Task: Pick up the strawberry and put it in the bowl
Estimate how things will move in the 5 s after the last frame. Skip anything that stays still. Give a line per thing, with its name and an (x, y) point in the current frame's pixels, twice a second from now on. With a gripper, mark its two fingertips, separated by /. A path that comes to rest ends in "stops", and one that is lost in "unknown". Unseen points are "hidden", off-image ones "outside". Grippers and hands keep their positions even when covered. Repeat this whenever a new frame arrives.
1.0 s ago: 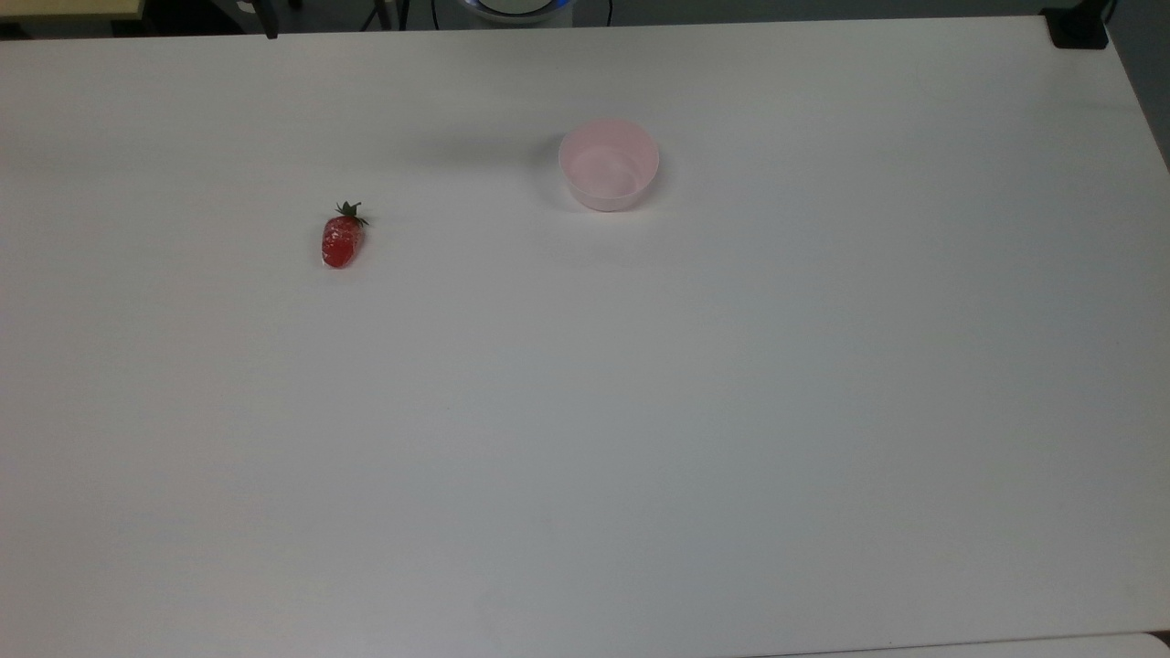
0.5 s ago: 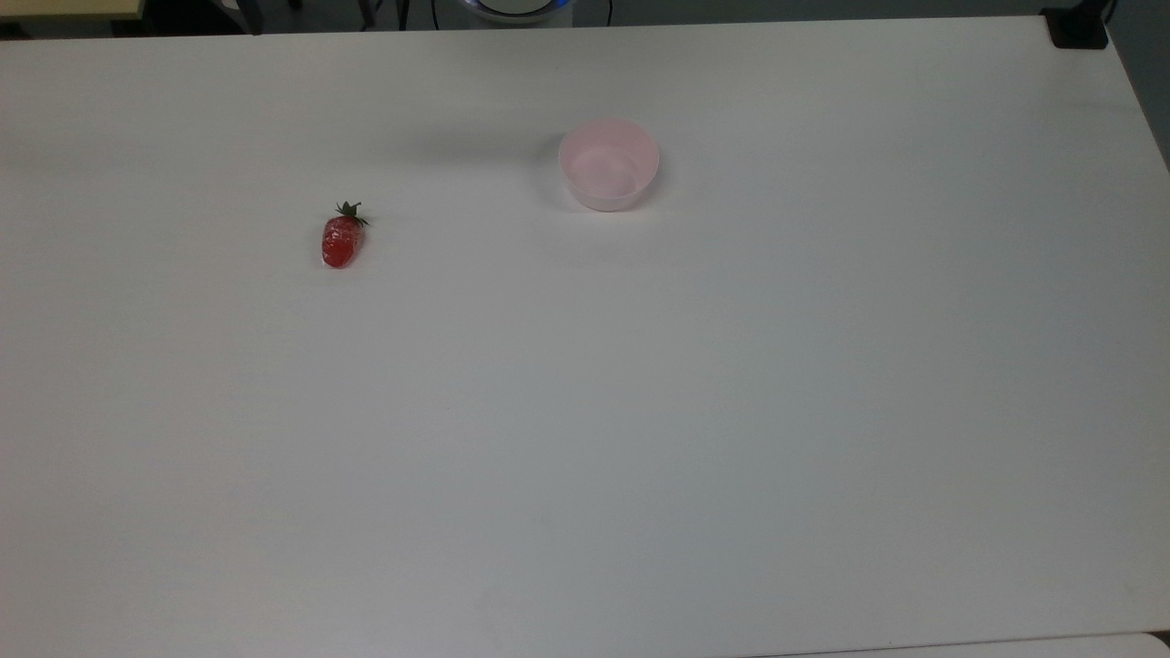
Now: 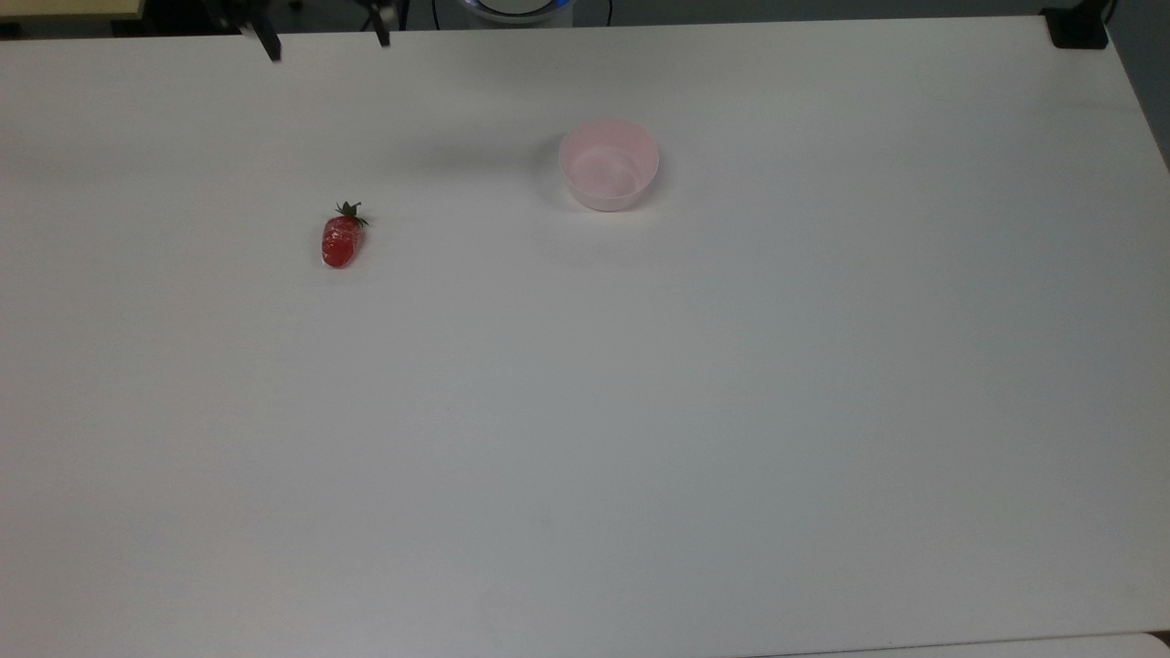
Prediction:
red strawberry: (342, 238) (342, 238) (344, 238) (350, 237) (355, 233) (368, 201) (452, 155) hidden (609, 177) stops
gripper: (280, 51)/(378, 38) (307, 188)/(392, 176) (316, 242)/(389, 240) (334, 244)/(383, 242) (344, 245)/(377, 244) (331, 208)/(366, 206) (464, 160)/(500, 151) (582, 132)/(614, 120) (564, 146)/(623, 127) (418, 54)/(510, 45) unknown

